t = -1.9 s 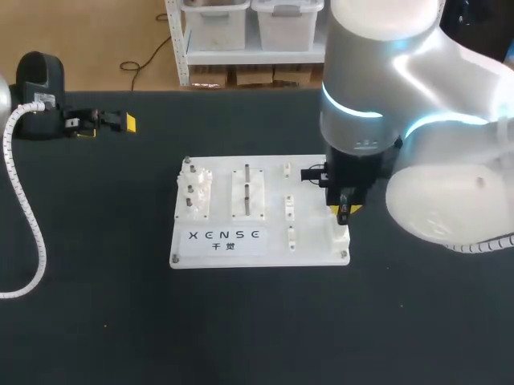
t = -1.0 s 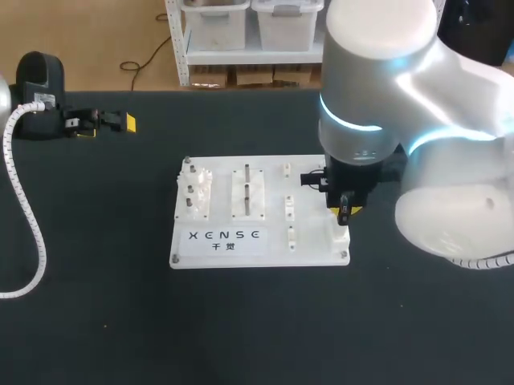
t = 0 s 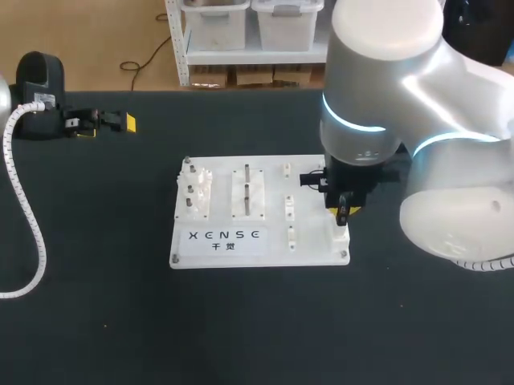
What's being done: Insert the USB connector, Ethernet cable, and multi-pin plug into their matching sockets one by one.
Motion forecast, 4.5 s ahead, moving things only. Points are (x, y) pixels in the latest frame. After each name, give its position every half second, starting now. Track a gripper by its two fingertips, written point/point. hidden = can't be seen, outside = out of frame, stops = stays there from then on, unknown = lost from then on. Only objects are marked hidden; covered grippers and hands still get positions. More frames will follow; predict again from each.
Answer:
robot's right gripper: (340, 211)/(350, 211) (341, 211)/(351, 210) (341, 209)/(351, 209) (341, 209)/(350, 208) (340, 210)/(350, 209) (342, 211)/(352, 211) (342, 212)/(352, 211) (345, 214)/(354, 214) (344, 213)/(355, 213) (335, 219)/(370, 220)

